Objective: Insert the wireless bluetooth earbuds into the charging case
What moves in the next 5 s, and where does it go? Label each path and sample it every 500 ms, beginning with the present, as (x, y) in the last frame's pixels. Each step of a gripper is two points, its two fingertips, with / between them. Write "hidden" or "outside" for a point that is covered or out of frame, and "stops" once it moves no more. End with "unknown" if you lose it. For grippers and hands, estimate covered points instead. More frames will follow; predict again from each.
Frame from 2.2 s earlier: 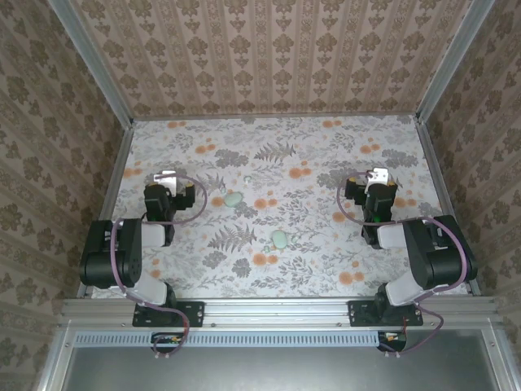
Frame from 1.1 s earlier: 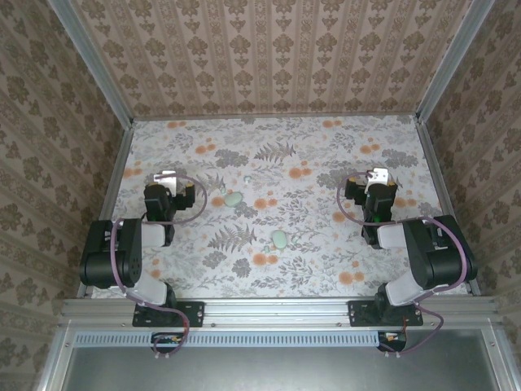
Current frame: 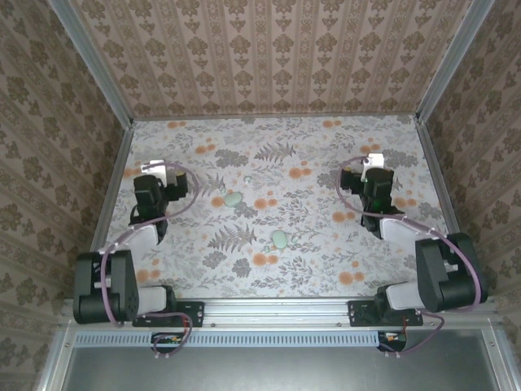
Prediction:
mint green charging case: (279, 239) hidden hidden hidden hidden hidden hidden (278, 225) (275, 226) stops
robot's left gripper: (149, 176)/(178, 174) (160, 192)/(187, 188) (200, 207)/(223, 206) (208, 208)/(228, 208) (208, 207)/(228, 208) (208, 202)/(228, 206) (211, 197)/(229, 212) (233, 198)/(241, 223) (260, 213)/(260, 236) (270, 214)/(269, 233) (272, 217)/(270, 233)
robot's right gripper: (349, 169)/(379, 170) (299, 180)/(326, 175) (281, 234)/(296, 229) (273, 244)/(291, 238) (273, 247)/(290, 241) (277, 248)/(286, 243) (278, 244)/(285, 237) (285, 237)/(290, 228) (279, 237)/(282, 228) stops

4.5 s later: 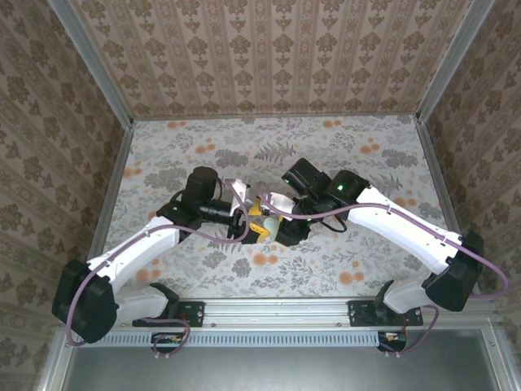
mint green charging case: (272, 226) (272, 224) (273, 217) (264, 197) (260, 181) (260, 177) stops
robot's left gripper: (270, 214)/(269, 233) (272, 217)/(270, 233) (273, 217)/(272, 226) (259, 197)/(261, 205) (256, 179)/(260, 187) (258, 176)/(261, 184) (251, 172)/(258, 189) (260, 171)/(264, 187) (263, 169)/(265, 183) (264, 172)/(265, 181) (261, 174)/(261, 182)
robot's right gripper: (277, 239)/(279, 228) (276, 236)/(279, 226) (278, 231)/(282, 219) (283, 191)/(297, 183) (264, 178)/(275, 182) (262, 175)/(265, 179) (265, 178)/(267, 182) (266, 171)/(268, 176) (266, 172)/(268, 177) (267, 172)/(268, 177) (282, 163)/(291, 167)

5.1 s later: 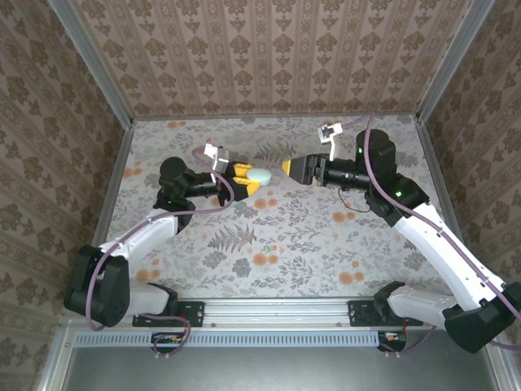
mint green charging case: (259, 176) (259, 181) (260, 185) (262, 184) (264, 182) (263, 183) (261, 180) (249, 178) (236, 179) (232, 182) (231, 183)
robot's left gripper: (258, 175)/(259, 184) (259, 182)/(259, 190) (260, 185)/(260, 193) (262, 186)/(262, 194) (263, 188)/(262, 196) (263, 187)/(262, 195) (261, 184)/(261, 192) (248, 181)/(249, 188) (234, 183)/(237, 190) (230, 187)/(234, 193) (229, 188)/(233, 195)
robot's right gripper: (283, 165)/(294, 164) (268, 196)/(279, 181) (263, 192)/(273, 179) (269, 183)/(280, 171) (274, 170)/(287, 162) (277, 172)/(290, 163) (279, 175)/(292, 167) (281, 199)/(296, 196) (276, 238)/(292, 238) (268, 247)/(276, 247) (262, 246)/(271, 247)

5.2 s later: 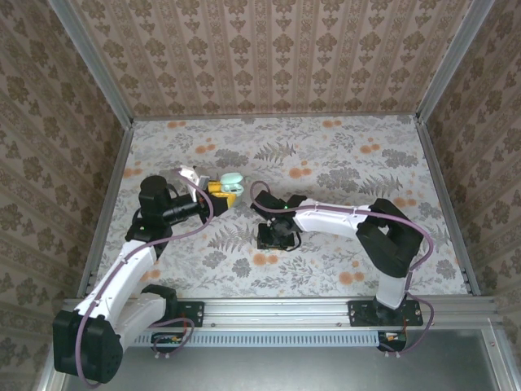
mint green charging case: (231, 184) (231, 185) (231, 186) (237, 187) (249, 188) (253, 188) (256, 187) (258, 187) stops
robot's left gripper: (229, 189)/(233, 195) (229, 189)/(233, 195) (229, 191)/(233, 197) (233, 191)/(237, 197) (248, 193)/(252, 200) (254, 189)/(257, 196) (256, 189)/(259, 197) stops
robot's right gripper: (263, 247)/(272, 248) (263, 249)/(271, 249) (265, 250)/(269, 250) (271, 240)/(273, 240) (287, 223)/(289, 223) (278, 203)/(281, 203) (266, 196)/(268, 196) (263, 192)/(264, 192) (261, 191)/(263, 191) (259, 187)/(261, 187) (257, 190)/(259, 190)

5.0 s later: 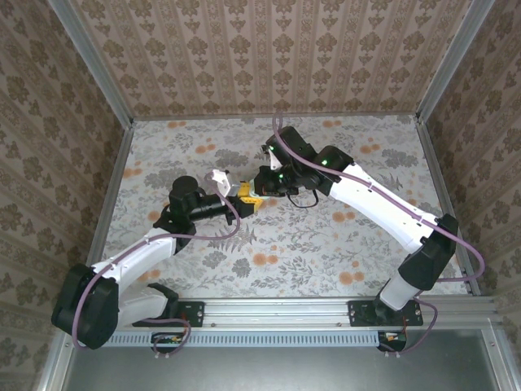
mint green charging case: (260, 189) (260, 189) hidden hidden (256, 182) (244, 180) (239, 182) stops
mint green earbud: hidden hidden hidden hidden (262, 187) (250, 185) (245, 187) stops
robot's left gripper: (257, 191)/(261, 199) (258, 191)/(261, 199) (258, 191)/(261, 199) (258, 191)/(261, 199) (254, 185)/(258, 192) (242, 184)/(246, 190) (237, 187)/(241, 193) stops
robot's right gripper: (257, 190)/(259, 190) (257, 192)/(260, 191) (254, 191)/(261, 191) (252, 189)/(262, 188) (273, 183)/(282, 183) (302, 217)/(308, 218) (291, 226)/(293, 226) (289, 231)/(290, 231) (297, 239)/(297, 239) (299, 237)/(300, 237) (304, 248)/(307, 248)

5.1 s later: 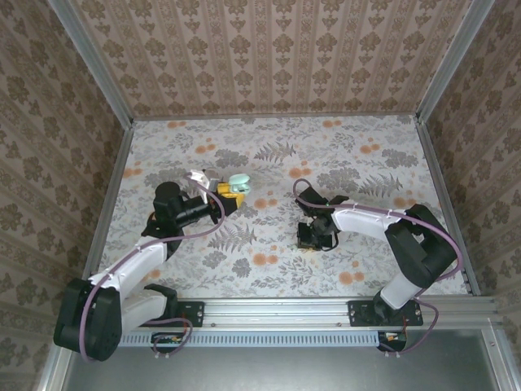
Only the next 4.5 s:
mint green charging case: (239, 184) (239, 184) (242, 187) (251, 191) (256, 192) (257, 192) (257, 192) (257, 191) (258, 191) (262, 192)
mint green earbud: (245, 188) (245, 188) (248, 191) (257, 196) (262, 197) (263, 197) (263, 197) (263, 196) (264, 196) (268, 197)
robot's left gripper: (237, 189)/(242, 195) (237, 189)/(241, 195) (239, 190)/(243, 196) (249, 195)/(252, 201) (255, 197)/(258, 203) (255, 196)/(258, 203) (254, 196)/(258, 203) (254, 194)/(258, 201) (255, 194)/(259, 201) (260, 194)/(262, 202)
robot's right gripper: (302, 247)/(306, 248) (297, 243)/(301, 244) (295, 238)/(301, 238) (293, 243)/(299, 243) (292, 249)/(298, 248) (294, 248)/(297, 248) (296, 238)/(298, 237) (298, 218)/(300, 218) (297, 197)/(298, 197) (287, 192)/(289, 191)

